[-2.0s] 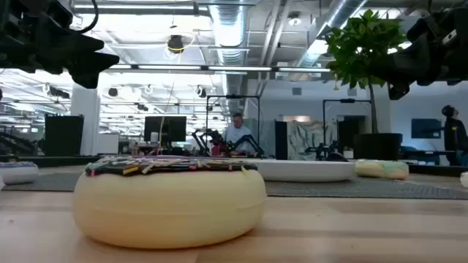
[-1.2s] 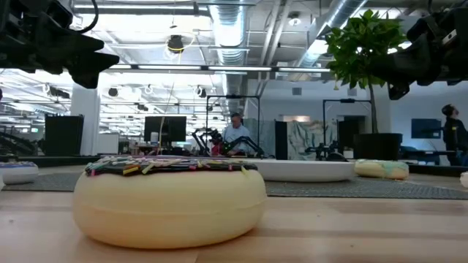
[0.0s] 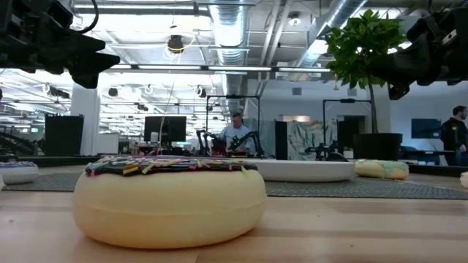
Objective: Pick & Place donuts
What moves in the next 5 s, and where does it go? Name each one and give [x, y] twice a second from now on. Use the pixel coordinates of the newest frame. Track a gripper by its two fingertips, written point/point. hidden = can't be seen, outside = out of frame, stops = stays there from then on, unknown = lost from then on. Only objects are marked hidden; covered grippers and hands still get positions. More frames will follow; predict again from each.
robot's left gripper: [119, 61]/[105, 48] [122, 63]/[111, 49] [136, 38]/[134, 26] [151, 42]/[161, 34] [172, 97]/[181, 92] [169, 135]/[176, 135] [168, 148]/[173, 149] [168, 149]/[173, 149] [169, 149]/[174, 149] [159, 161]/[163, 162] [168, 161]/[172, 162]

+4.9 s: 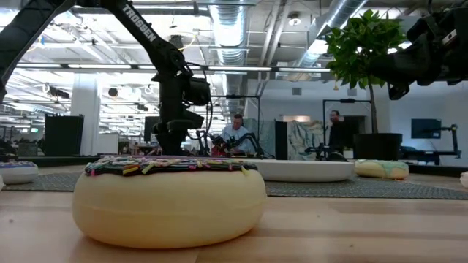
blue-frosted donut: hidden hidden hidden hidden hidden [170, 156] [173, 142] [173, 138] [171, 140] [158, 150] [154, 162]
robot's left gripper: [168, 161]/[172, 162] [165, 163]/[169, 164] [163, 167]/[168, 168] [164, 167]/[168, 168] [163, 167]/[168, 168] [164, 158]/[169, 159] [162, 151]/[167, 151] [175, 126]/[180, 124] [178, 131]/[180, 128] [151, 159]/[153, 159] [153, 167]/[156, 165]

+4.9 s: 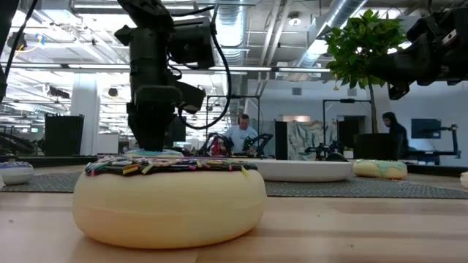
blue-frosted donut: [154, 161] [157, 162] [162, 163] stops
robot's left gripper: [151, 166]/[154, 166] [155, 166]/[159, 165] [160, 152]/[163, 150] [174, 111]/[175, 107] [196, 33]/[195, 20] [181, 48]/[185, 28] [176, 76]/[182, 57] [178, 76]/[182, 61] [178, 75]/[179, 61] [172, 78]/[172, 64] [172, 78]/[172, 64]
robot's right gripper: [369, 66]/[365, 70] [369, 66]/[365, 70] [369, 66]/[365, 70] [369, 66]/[365, 70] [369, 66]/[365, 70] [369, 66]/[365, 70] [367, 65]/[364, 70] [349, 47]/[349, 47] [292, 79]/[292, 79] [260, 105]/[264, 106] [243, 123]/[259, 127]

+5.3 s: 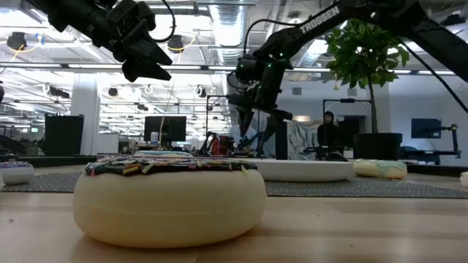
robot's left gripper: [172, 78]/[172, 64] [172, 78]/[172, 65] [172, 78]/[172, 64] [172, 78]/[172, 64] [171, 79]/[171, 64] [168, 83]/[169, 68] [168, 83]/[169, 68] [168, 83]/[169, 68] [168, 83]/[169, 68] [168, 83]/[169, 69] [168, 88]/[171, 76]
robot's right gripper: [242, 136]/[263, 141] [240, 155]/[261, 157] [245, 159]/[266, 161] [246, 158]/[268, 161] [241, 156]/[260, 161] [241, 155]/[259, 160] [253, 158]/[265, 160] [257, 146]/[260, 147] [236, 139]/[236, 139] [246, 148]/[246, 148] [248, 116]/[248, 116]

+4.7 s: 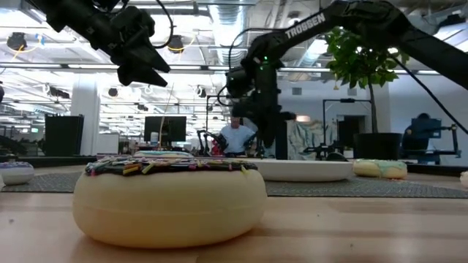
robot's left gripper: [168, 84]/[170, 71] [168, 89]/[171, 77] [189, 108]/[196, 102] [232, 147]/[246, 148] [245, 158]/[262, 163] [242, 161]/[261, 161] [244, 163]/[262, 162] [240, 165]/[258, 165] [240, 165]/[258, 165] [243, 165]/[255, 165] [248, 163]/[258, 164]
robot's right gripper: [267, 146]/[267, 146] [267, 110]/[267, 110] [328, 84]/[328, 84] [380, 98]/[380, 98] [416, 102]/[416, 102] [422, 98]/[422, 98] [418, 96]/[418, 96] stops

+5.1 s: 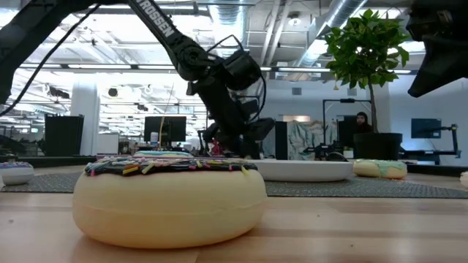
small orange donut: hidden [268, 132] [275, 137] [274, 152] [275, 159] [276, 161] hidden hidden hidden hidden hidden
robot's left gripper: [249, 158]/[259, 159] [264, 131]/[270, 133] [274, 136]/[278, 138] [270, 152]/[276, 157] [273, 157]/[279, 162] [271, 158]/[278, 163] [271, 155]/[282, 163] [276, 126]/[288, 130] [242, 86]/[247, 85] [191, 101]/[189, 97] [136, 111]/[143, 110]
robot's right gripper: [413, 97]/[413, 97] [405, 99]/[405, 99] [405, 98]/[405, 98] [418, 91]/[418, 91] [420, 89]/[420, 89] [420, 89]/[420, 89] [420, 89]/[420, 89] [415, 91]/[415, 91] [389, 80]/[389, 80] [363, 66]/[363, 66] [337, 90]/[337, 90]

